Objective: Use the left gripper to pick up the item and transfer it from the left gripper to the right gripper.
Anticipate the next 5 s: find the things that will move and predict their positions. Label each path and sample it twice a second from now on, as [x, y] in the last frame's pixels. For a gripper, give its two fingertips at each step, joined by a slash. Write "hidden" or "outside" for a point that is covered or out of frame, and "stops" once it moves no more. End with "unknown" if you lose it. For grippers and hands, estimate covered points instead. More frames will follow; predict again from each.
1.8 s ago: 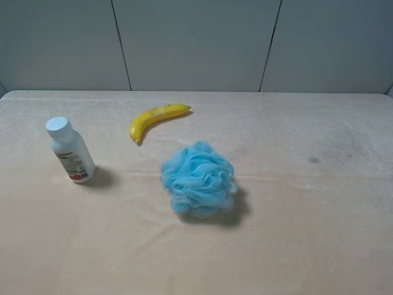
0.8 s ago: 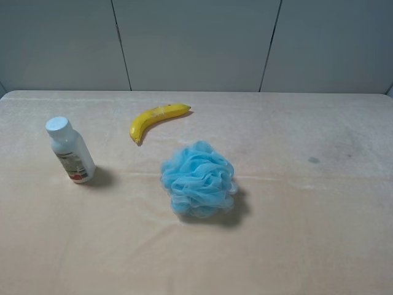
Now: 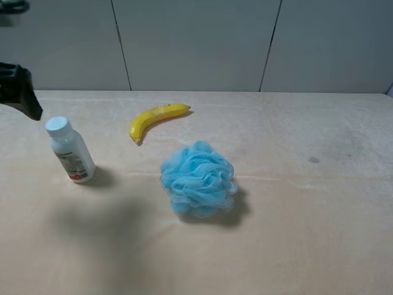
white plastic bottle: [71, 151] [71, 151] [72, 151] [73, 146] [86, 117] [136, 97] [195, 94] [223, 95] [252, 96] stops
left gripper: [0, 124]/[39, 119] [34, 143]/[90, 141] [48, 154]/[96, 152] [56, 147]/[85, 146] [67, 115]/[97, 112] [118, 93]/[146, 85] [175, 92]/[203, 80] [202, 94]/[230, 79] [228, 96]/[256, 79] stops
right gripper: outside outside outside outside outside outside outside outside [308, 137]/[349, 94] [284, 132]/[319, 96] [260, 127]/[289, 99]

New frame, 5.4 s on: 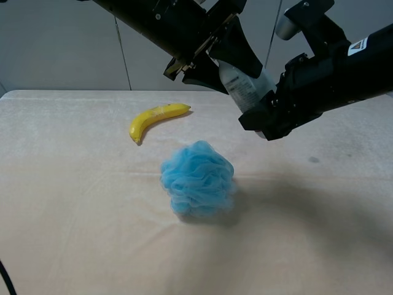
white plastic bottle: [252, 93] [253, 90] [251, 90] [251, 90] [251, 90] [251, 90] [251, 90] [259, 88] [293, 93] [319, 115] [310, 137]
left gripper: [230, 93]/[258, 76] [229, 90]/[262, 70] [216, 79]/[267, 46] [177, 39]/[225, 0] outside outside outside outside outside outside outside
right gripper: [241, 123]/[265, 101] [242, 121]/[266, 99] [243, 125]/[266, 103] [243, 125]/[266, 103] [243, 125]/[266, 103] [243, 125]/[266, 103] [243, 125]/[266, 103] [249, 123]/[273, 102] [278, 122]/[301, 104] [303, 137]/[325, 122] [298, 149]/[325, 137]

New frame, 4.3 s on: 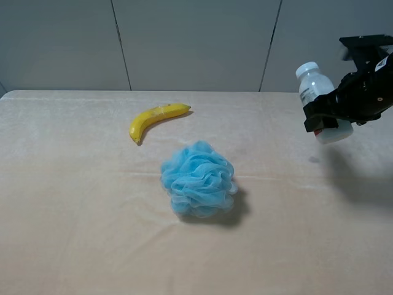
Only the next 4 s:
white plastic bottle: [324, 103] [311, 134] [309, 142] [308, 150] stops
right gripper: [306, 127]/[329, 111] [297, 153]/[320, 139] [300, 144]/[333, 134] [303, 135]/[346, 129] outside outside outside outside outside

